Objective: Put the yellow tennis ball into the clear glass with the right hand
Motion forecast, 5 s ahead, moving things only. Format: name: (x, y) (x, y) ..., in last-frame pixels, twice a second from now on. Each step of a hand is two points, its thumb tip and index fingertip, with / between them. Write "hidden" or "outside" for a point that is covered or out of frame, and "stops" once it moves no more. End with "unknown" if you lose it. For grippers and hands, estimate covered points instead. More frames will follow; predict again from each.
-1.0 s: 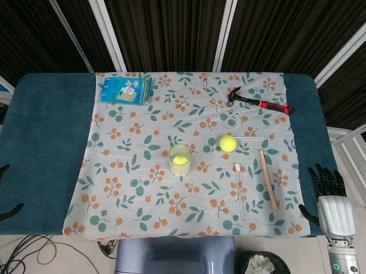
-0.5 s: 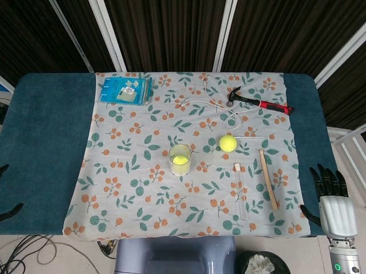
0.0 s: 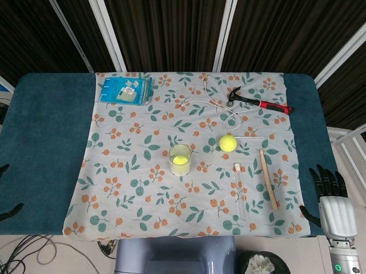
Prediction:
yellow tennis ball: (228, 143) (228, 143) (228, 143) (228, 143) (228, 143) (228, 144) (227, 144) (225, 139) (214, 140) (192, 143) (182, 149)
right robot hand: (300, 206)/(310, 168) (296, 202)/(303, 163) (277, 182)/(280, 143) (246, 167)/(245, 131) (231, 160)/(227, 127) (226, 157)/(223, 130) (224, 154)/(222, 134) (222, 148)/(221, 130) (210, 150)/(208, 130) (190, 154)/(184, 132) (181, 160)/(174, 139)

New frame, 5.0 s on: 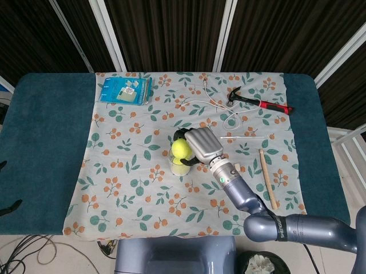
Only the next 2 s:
yellow tennis ball: (182, 149) (180, 153) (180, 159) stops
right robot hand: (181, 160)/(174, 139) (185, 156)/(176, 128) (206, 152)/(199, 120) (261, 169)/(259, 135) (293, 195)/(297, 162)

